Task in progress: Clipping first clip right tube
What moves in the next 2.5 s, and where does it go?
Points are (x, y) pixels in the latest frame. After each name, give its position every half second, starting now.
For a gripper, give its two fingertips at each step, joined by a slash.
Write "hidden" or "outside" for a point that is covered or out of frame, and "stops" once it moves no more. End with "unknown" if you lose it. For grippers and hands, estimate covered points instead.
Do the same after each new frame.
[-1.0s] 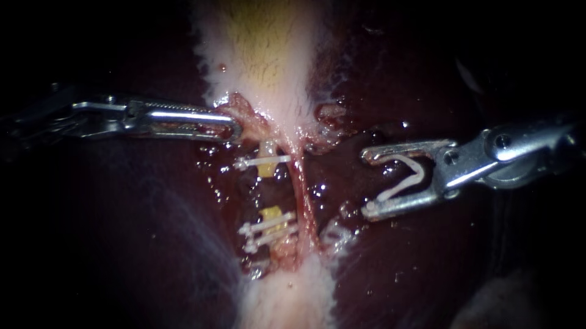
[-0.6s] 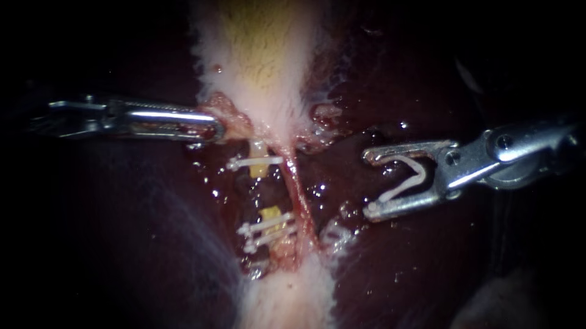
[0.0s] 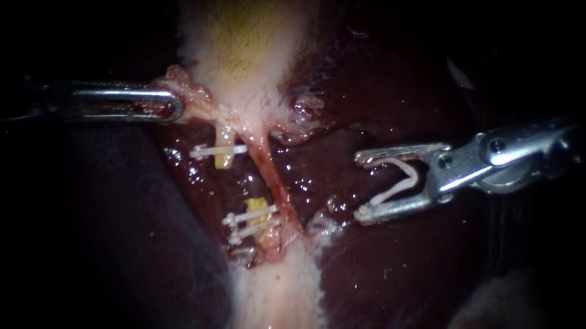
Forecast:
white surgical clip: (392, 182) (330, 190) (294, 207) (286, 223) (278, 239) (272, 251)
red tissue tube: (273, 185) (272, 183) (272, 181) (269, 186) (265, 192) (263, 196)
right gripper: (355, 158)/(356, 217) (301, 167)/(293, 218) (272, 184)/(260, 232) (264, 201)/(251, 249) (256, 219)/(242, 265) (249, 233)/(234, 279)

